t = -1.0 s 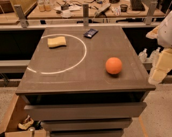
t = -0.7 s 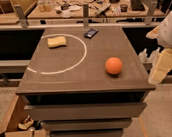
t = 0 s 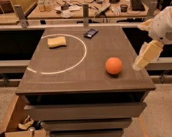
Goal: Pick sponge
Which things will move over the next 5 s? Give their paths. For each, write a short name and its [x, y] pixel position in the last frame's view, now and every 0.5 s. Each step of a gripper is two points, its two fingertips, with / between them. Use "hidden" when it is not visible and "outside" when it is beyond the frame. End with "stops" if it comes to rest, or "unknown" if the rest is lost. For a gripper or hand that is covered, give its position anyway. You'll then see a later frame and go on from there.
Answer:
robot gripper: [135, 68]/[138, 26] [124, 58]/[132, 20] [123, 57]/[131, 18] [115, 54]/[126, 19] [103, 50]/[116, 19] [92, 49]/[103, 20] [85, 49]/[97, 21] [82, 47]/[93, 22] [77, 45]/[88, 22] [70, 47]/[81, 25] [64, 48]/[75, 27]

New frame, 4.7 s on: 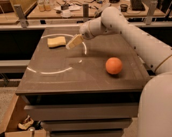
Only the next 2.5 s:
yellow sponge: [57, 42] [57, 42] [57, 42] [58, 39] [60, 37] [61, 35]
robot gripper: [67, 47]/[79, 26] [62, 48]/[73, 28] [57, 48]/[67, 30] [59, 44]/[66, 30] [61, 40]/[66, 29] [63, 37]/[65, 29]

